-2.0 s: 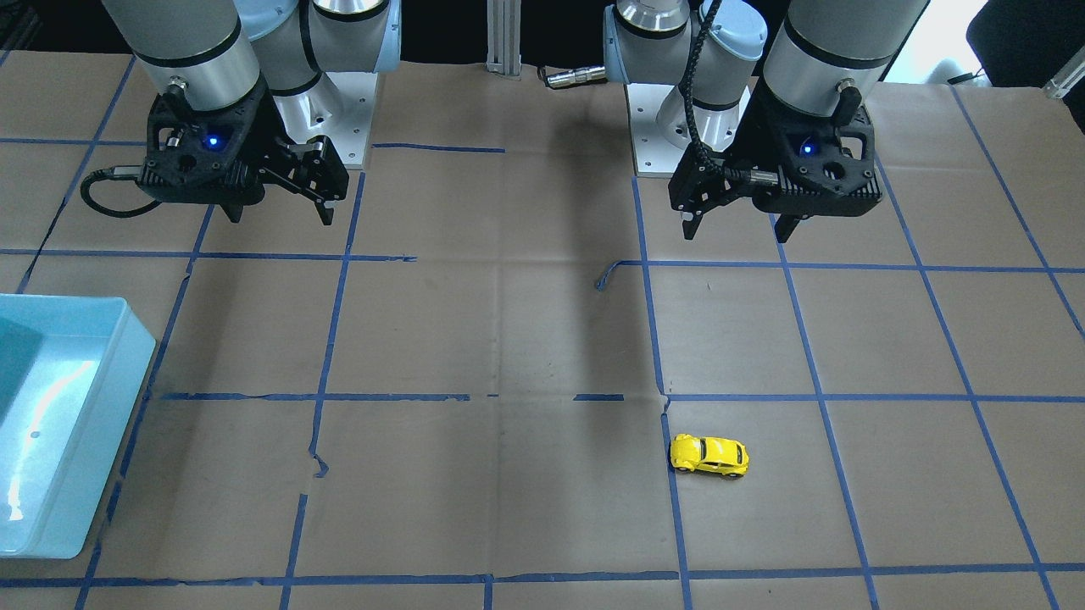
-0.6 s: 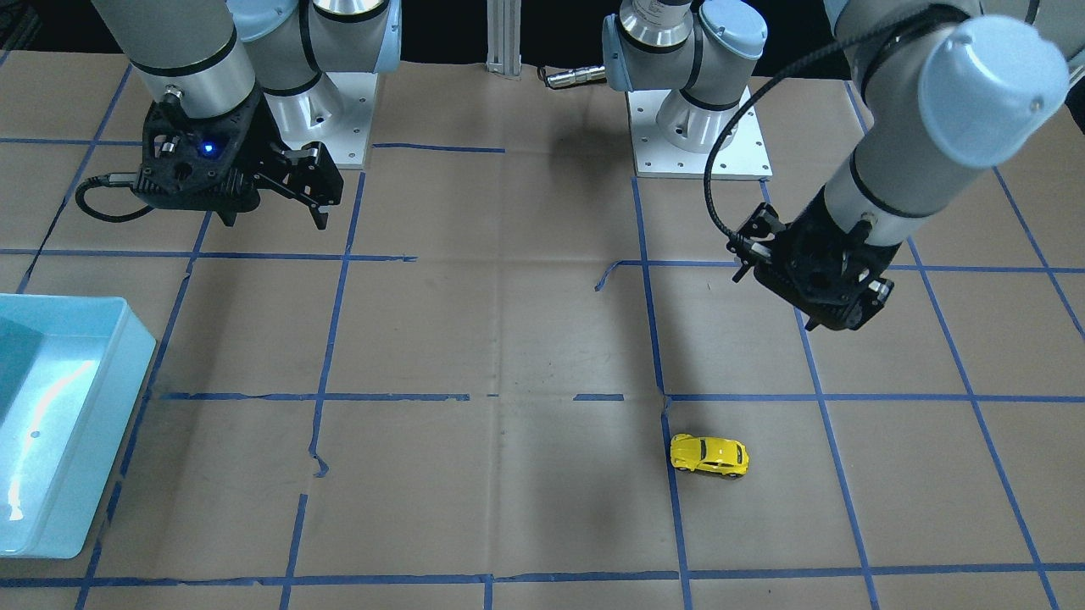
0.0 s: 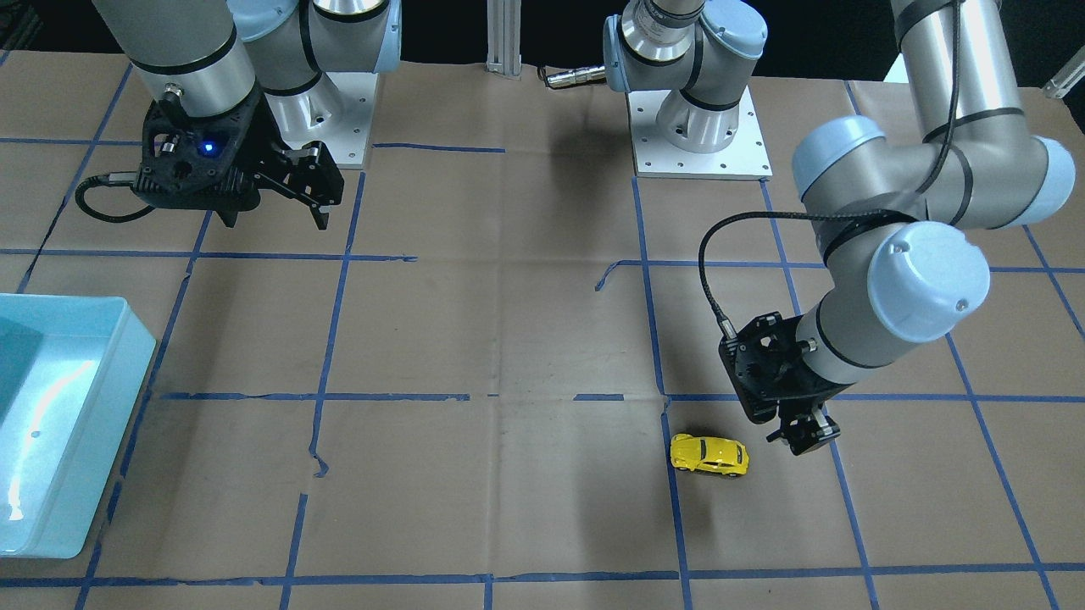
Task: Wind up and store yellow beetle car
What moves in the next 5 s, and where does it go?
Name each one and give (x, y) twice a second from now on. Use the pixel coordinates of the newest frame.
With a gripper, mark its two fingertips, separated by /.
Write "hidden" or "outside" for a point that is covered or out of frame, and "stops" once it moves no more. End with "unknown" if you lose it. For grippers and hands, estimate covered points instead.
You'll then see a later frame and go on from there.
robot's left gripper: (770, 433)/(741, 370) (739, 482)/(729, 422) (718, 481)/(710, 423) (719, 471)/(714, 419) (714, 462)/(711, 432) (700, 461)/(697, 431) (707, 465)/(703, 436) (709, 467)/(705, 437) (710, 465)/(706, 436) (717, 468)/(713, 439) (722, 469)/(718, 439)
robot's right gripper: (321, 224)/(237, 221) (320, 225)/(236, 222) (319, 226)/(235, 223) (318, 227)/(234, 224) (320, 227)/(236, 224) (321, 231)/(238, 228) (323, 239)/(240, 236) (324, 245)/(241, 242) stops

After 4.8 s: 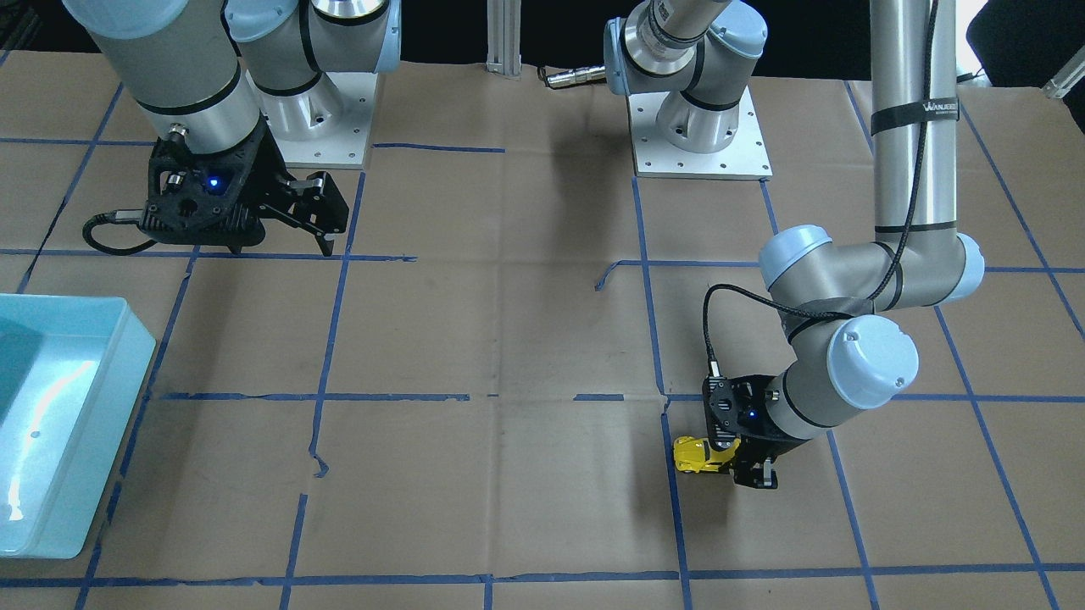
yellow beetle toy car: (712, 454) (719, 454) (726, 454) (737, 453) (748, 451) (741, 451) (723, 452) (633, 448) (550, 444) (483, 441) (483, 441)
robot's left gripper: (721, 469)/(717, 439) (723, 468)/(719, 439) (735, 468)/(731, 439) (746, 468)/(741, 439) (758, 466)/(753, 437) (764, 465)/(759, 436) (769, 470)/(758, 415) (741, 395)/(700, 334) (746, 275)/(668, 241) (763, 210)/(680, 195) (769, 205)/(687, 191)
robot's right gripper: (327, 250)/(244, 247) (326, 250)/(243, 248) (327, 250)/(244, 247) (332, 253)/(249, 251) (332, 254)/(250, 252) (331, 256)/(248, 255) (330, 259)/(246, 257) (330, 263)/(246, 262) (330, 268)/(246, 266) (340, 267)/(256, 271) (418, 259)/(351, 298)

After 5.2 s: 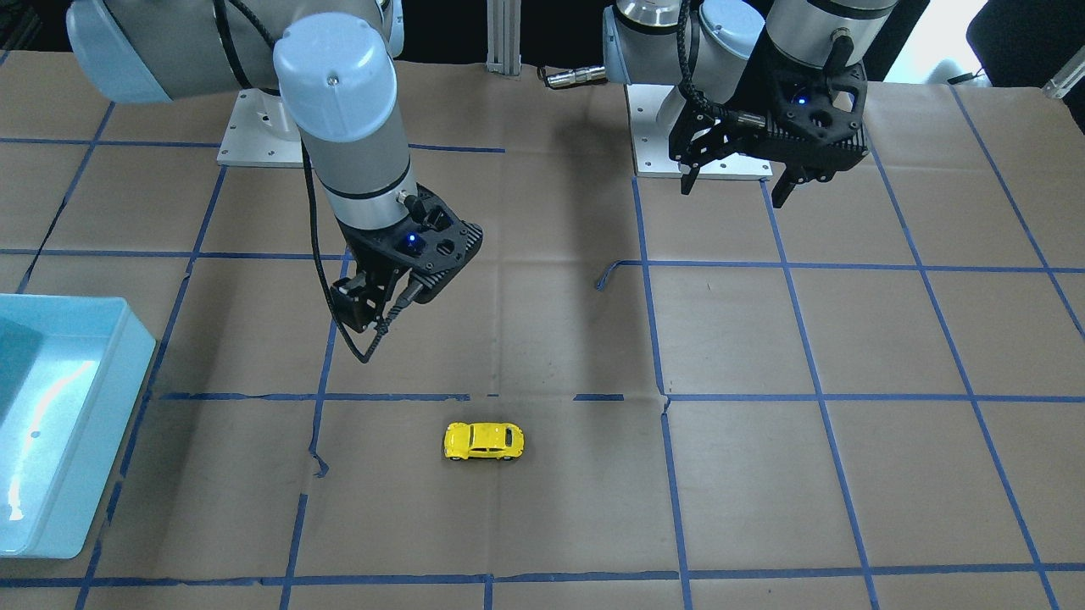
yellow beetle toy car: (483, 441) (483, 441) (483, 441) (483, 441) (483, 440) (483, 439) (453, 452) (341, 438) (208, 414) (133, 398) (59, 382)
robot's right gripper: (433, 276)/(382, 326) (460, 340)/(439, 400) (476, 372)/(467, 432) (483, 393)/(478, 452) (483, 399)/(479, 458) (482, 411)/(479, 455) (464, 436)/(461, 466) (336, 429)/(322, 462) (212, 389)/(181, 418) (93, 367)/(49, 381) outside

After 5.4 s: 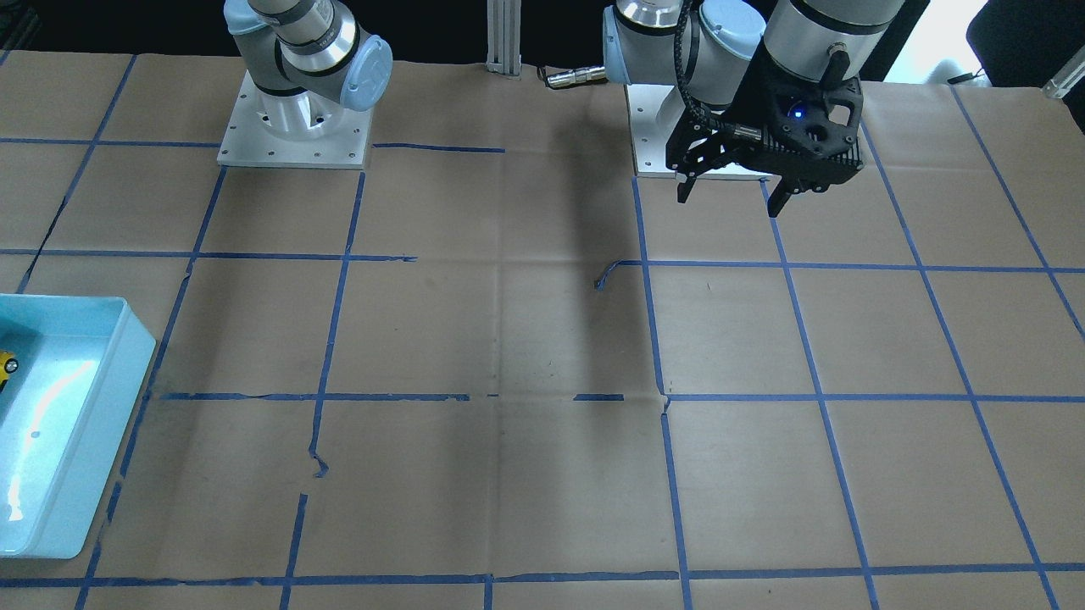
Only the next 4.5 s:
yellow beetle toy car: (0, 369) (17, 381) (34, 392) (42, 395) stops
robot's right gripper: outside outside (44, 392)/(11, 388) (46, 390)/outside (8, 388)/outside (83, 326)/outside (229, 243)/(142, 225) (271, 229)/(189, 211) (295, 237)/(215, 220) (297, 246)/(216, 230)

